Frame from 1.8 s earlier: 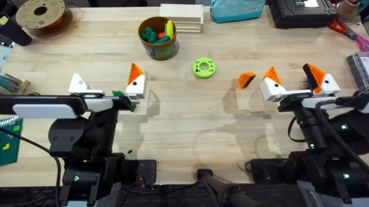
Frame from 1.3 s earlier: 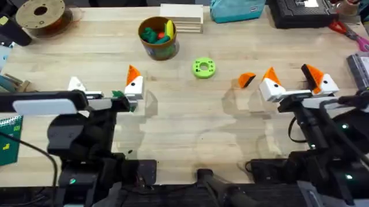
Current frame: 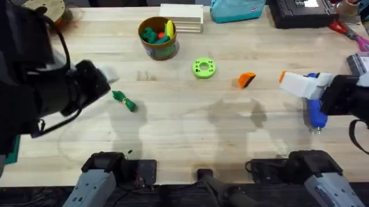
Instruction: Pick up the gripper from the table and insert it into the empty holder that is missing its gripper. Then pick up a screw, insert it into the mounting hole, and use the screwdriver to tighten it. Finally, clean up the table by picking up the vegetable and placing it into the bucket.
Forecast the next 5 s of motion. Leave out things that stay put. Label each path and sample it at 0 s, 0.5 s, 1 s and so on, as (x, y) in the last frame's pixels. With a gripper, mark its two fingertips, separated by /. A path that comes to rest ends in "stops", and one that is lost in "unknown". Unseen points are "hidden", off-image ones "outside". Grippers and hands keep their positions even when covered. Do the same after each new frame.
left gripper: (62, 64)/(111, 75) (101, 44)/(148, 56) (133, 31)/(178, 45) (140, 50)/(186, 70) (148, 69)/(193, 94) (150, 76)/(196, 104) stops
right gripper: (281, 77)/(285, 84) (278, 90)/(283, 96) (276, 101)/(280, 105) (275, 101)/(280, 106) (275, 102)/(280, 106) (275, 102)/(280, 106) (278, 87)/(283, 93) (277, 76)/(281, 83) (248, 77)/(254, 84) (240, 81)/(247, 84) (241, 85)/(247, 87)

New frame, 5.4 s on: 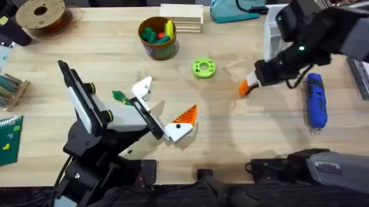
orange gripper finger with black pad: (245, 87) (220, 76) (191, 87) (183, 87) (174, 90) (168, 92) (163, 91) (161, 91) (164, 94) (167, 96) (168, 95)
left gripper: (150, 76)/(196, 104) (150, 76)/(196, 104) (151, 76)/(197, 105) (161, 82)/(202, 118) (162, 82)/(202, 119) (160, 81)/(201, 116) (169, 83)/(199, 112) (176, 84)/(197, 109) (181, 88)/(201, 116) (186, 91)/(204, 123) (186, 92)/(204, 124)
right gripper: (243, 87)/(247, 90) (214, 73)/(217, 78) (188, 85)/(192, 91) (182, 84)/(186, 91) (174, 86)/(179, 93) (165, 86)/(171, 95) (159, 85)/(165, 94) (156, 85)/(162, 94) (153, 90)/(161, 99) (159, 77)/(167, 89) (174, 49)/(182, 63)

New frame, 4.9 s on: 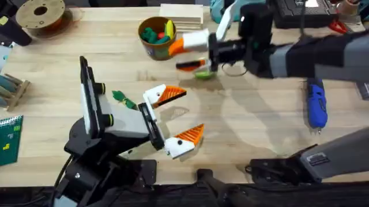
right gripper: (170, 53)/(176, 67) (182, 53)/(194, 63) (190, 66)/(198, 68) (194, 68)/(198, 68) (196, 63)/(200, 64) (198, 59)/(201, 60) (191, 64)/(193, 65) (176, 75)/(179, 76) (162, 86)/(165, 88) (157, 91)/(160, 92) (157, 92)/(160, 93)

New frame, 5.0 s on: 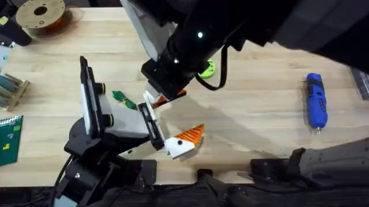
orange gripper finger with black pad: (168, 95) (168, 95) (168, 95) (168, 95) (168, 95) (172, 100) (176, 107) (178, 109) stops
small black screw: hidden hidden hidden (158, 94) (158, 94) (160, 99) (164, 106) (165, 109) stops
left gripper: (186, 92)/(204, 124) (186, 92)/(204, 124) (186, 92)/(204, 124) (186, 92)/(204, 122) (186, 92)/(204, 123) (189, 97)/(201, 118) (192, 103)/(197, 110) (194, 106)/(195, 108) stops
right gripper: (157, 92)/(160, 93) (157, 93)/(160, 94) (154, 94)/(160, 93) (146, 102)/(160, 89) (166, 96)/(176, 88) (190, 109)/(203, 96) (215, 126)/(232, 105) (232, 111)/(252, 96) (286, 72)/(301, 70) (308, 66)/(326, 67) (303, 78)/(326, 82)

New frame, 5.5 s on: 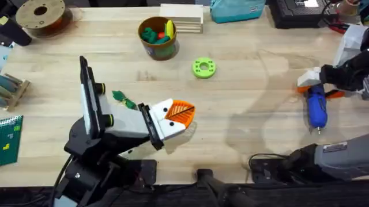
blue electric screwdriver: (316, 102) (330, 87) (327, 67) (297, 42) (222, 31) (184, 43) (175, 49) (172, 51) (172, 50) (176, 40) (190, 17)
right gripper: (298, 90)/(326, 96) (320, 74)/(341, 81) (322, 53)/(339, 60) (296, 25)/(311, 30) (221, 10)/(240, 7) (173, 34)/(192, 26) (161, 44)/(180, 33) (159, 46)/(178, 36) (158, 45)/(178, 35) (162, 36)/(182, 25) (182, 15)/(202, 4)

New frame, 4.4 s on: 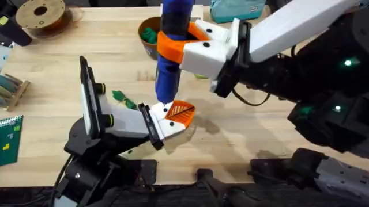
orange gripper finger with black pad: (178, 109) (178, 109) (178, 109) (178, 109) (176, 107) (167, 93) (132, 82) hidden (99, 107) (105, 104) (115, 99)
small black screw: (165, 109) (165, 109) (165, 109) (165, 109) (163, 106) (155, 92) (118, 81) hidden hidden hidden hidden
blue electric screwdriver: (172, 46) (190, 17) hidden hidden hidden (255, 66) stops
left gripper: (194, 106)/(195, 108) (194, 106)/(195, 108) (194, 106)/(195, 108) (194, 106)/(195, 108) (192, 103)/(196, 108) (185, 88)/(200, 111) (150, 75)/(181, 90) (100, 89)/(146, 72) (95, 107)/(131, 81) (110, 108)/(129, 91) (120, 102)/(129, 95)
right gripper: (158, 42)/(178, 31) (178, 10)/(198, 0) (199, 35)/(217, 19) (220, 59)/(236, 37) (237, 76)/(253, 51) (238, 60)/(265, 42) (237, 54)/(267, 42) (237, 53)/(265, 45) stops

